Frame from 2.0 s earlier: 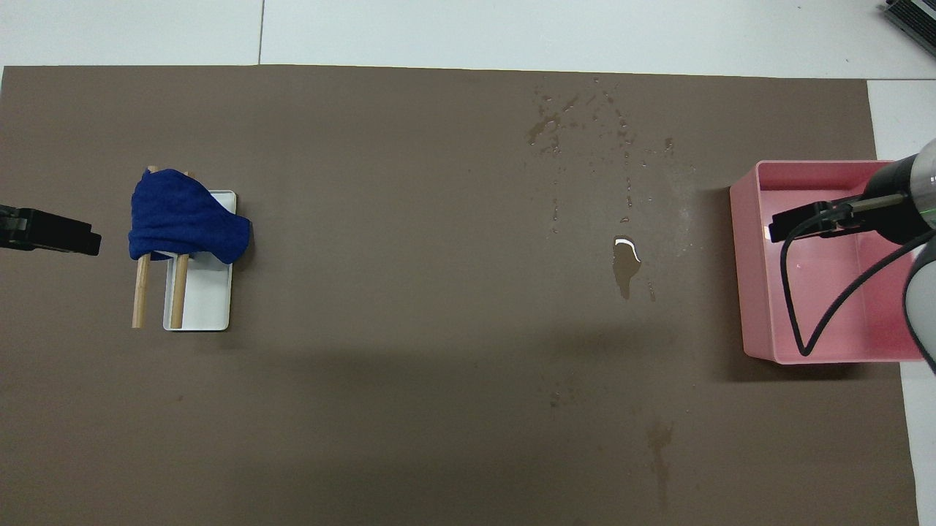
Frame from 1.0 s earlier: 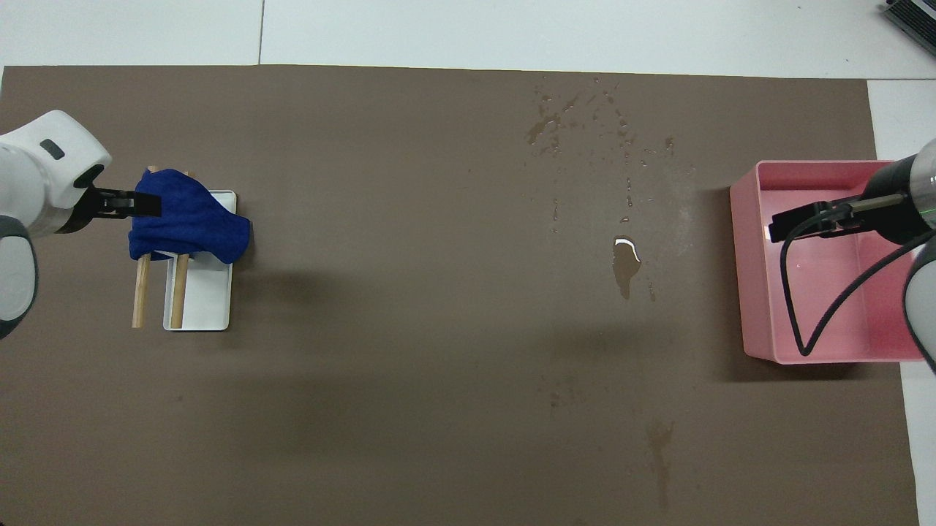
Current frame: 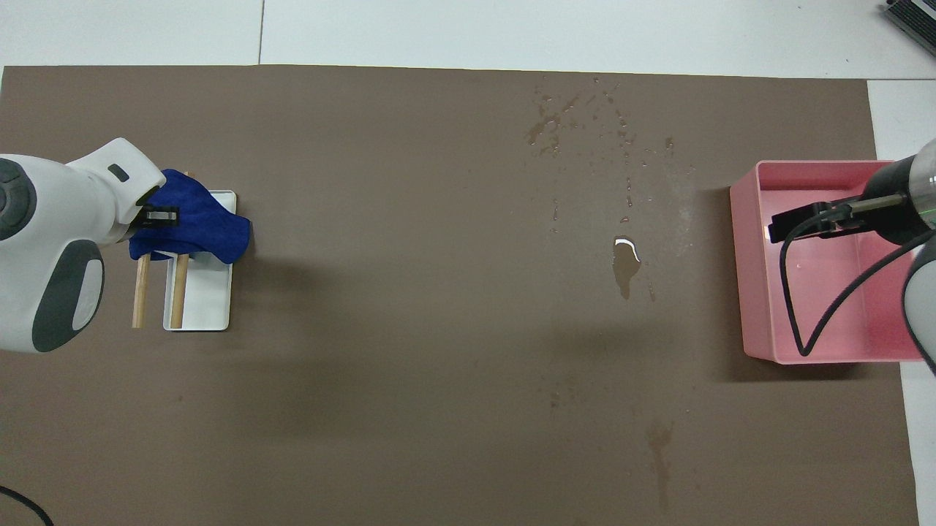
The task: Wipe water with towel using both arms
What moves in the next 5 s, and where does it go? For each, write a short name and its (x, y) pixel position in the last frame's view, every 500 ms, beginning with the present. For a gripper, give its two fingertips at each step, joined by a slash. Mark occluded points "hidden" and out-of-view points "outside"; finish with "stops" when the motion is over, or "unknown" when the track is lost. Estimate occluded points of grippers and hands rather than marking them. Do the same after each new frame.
blue towel: (186, 218) (184, 218) (178, 213) (229, 202) (369, 208) (480, 223) (556, 239) (561, 237) (559, 245) (553, 256) (551, 260)
robot's left gripper: (162, 216)/(124, 215) (145, 214)/(139, 214) (148, 207)/(143, 207) (189, 176)/(187, 180) (332, 175)/(332, 180) (460, 195)/(462, 200) (542, 216)/(544, 222) (544, 204)/(546, 210) (547, 206)/(549, 211) stops
robot's right gripper: (855, 227)/(779, 235) (855, 227)/(779, 236) (854, 229)/(778, 238) (829, 237)/(756, 243) (721, 251)/(664, 219) (634, 224)/(622, 146) (572, 245)/(565, 166) (575, 275)/(562, 201) (573, 261)/(561, 214) (566, 241)/(564, 234) (567, 244)/(564, 238)

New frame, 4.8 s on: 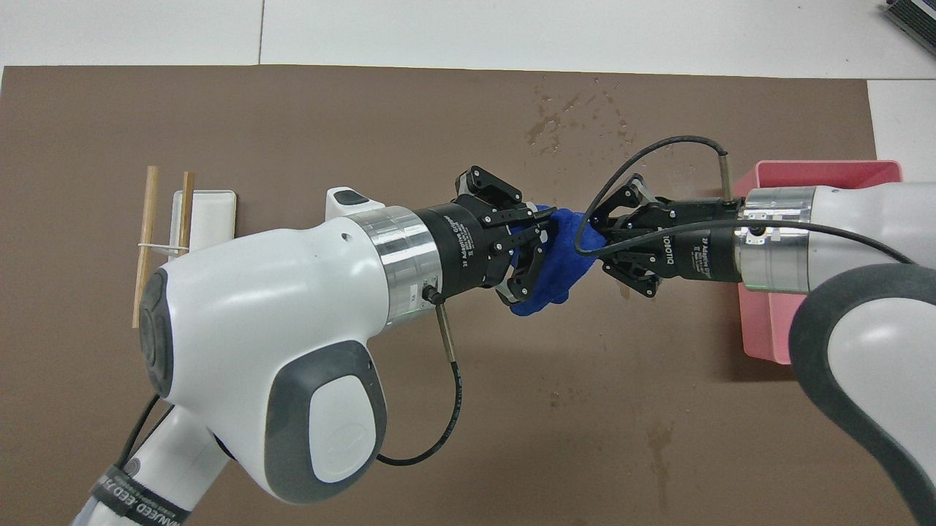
blue towel: (553, 259) (549, 262) (562, 289) (611, 292) (627, 290) (629, 278) (624, 262) (626, 236) (630, 214) (628, 213) (622, 244)
robot's left gripper: (549, 211)/(552, 216) (543, 197)/(554, 228) (456, 150)/(453, 230) (338, 178)/(292, 229) (228, 233)/(154, 235) (157, 238)/(79, 240) (142, 243)/(63, 240) (123, 270)/(45, 264) (114, 275)/(36, 267) (102, 283)/(22, 274) (94, 282)/(13, 273)
robot's right gripper: (566, 243)/(564, 236) (565, 254)/(562, 247) (581, 278)/(577, 273) (627, 290)/(621, 289) (644, 285)/(639, 285) (642, 254)/(637, 254) (634, 221)/(629, 221) (637, 185)/(632, 186) (652, 165)/(647, 166) (639, 197)/(634, 197) (632, 236)/(627, 235)

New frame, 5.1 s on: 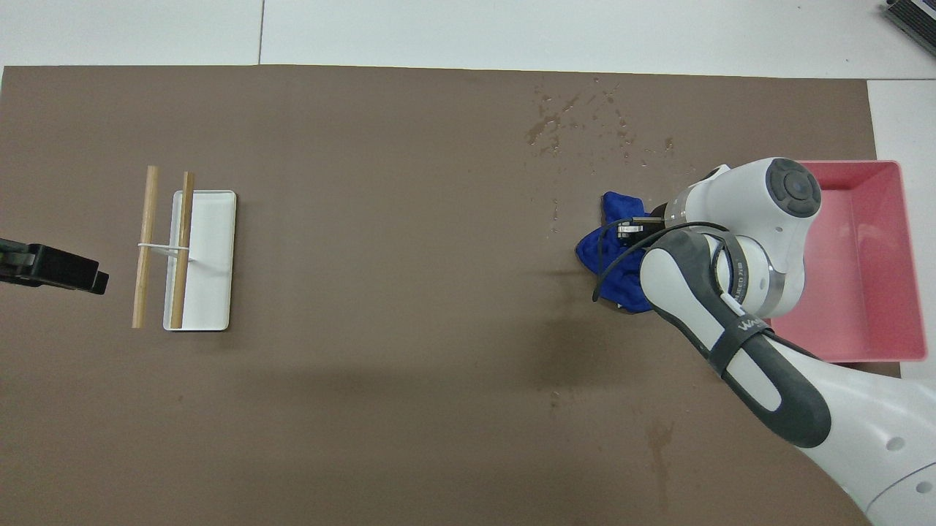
blue towel: (620, 254) (631, 311) (650, 321) (758, 291) (870, 272) (832, 242) (813, 261) (800, 272) stops
robot's right gripper: (632, 247)/(627, 246) (644, 305)/(639, 305) (675, 299)/(669, 299) (792, 290)/(785, 291) (923, 265)/(916, 268) (873, 235)/(867, 238) (896, 219)/(854, 240) (861, 222)/(788, 238) (829, 234)/(755, 241) (824, 233)/(750, 241) (843, 217)/(768, 225)

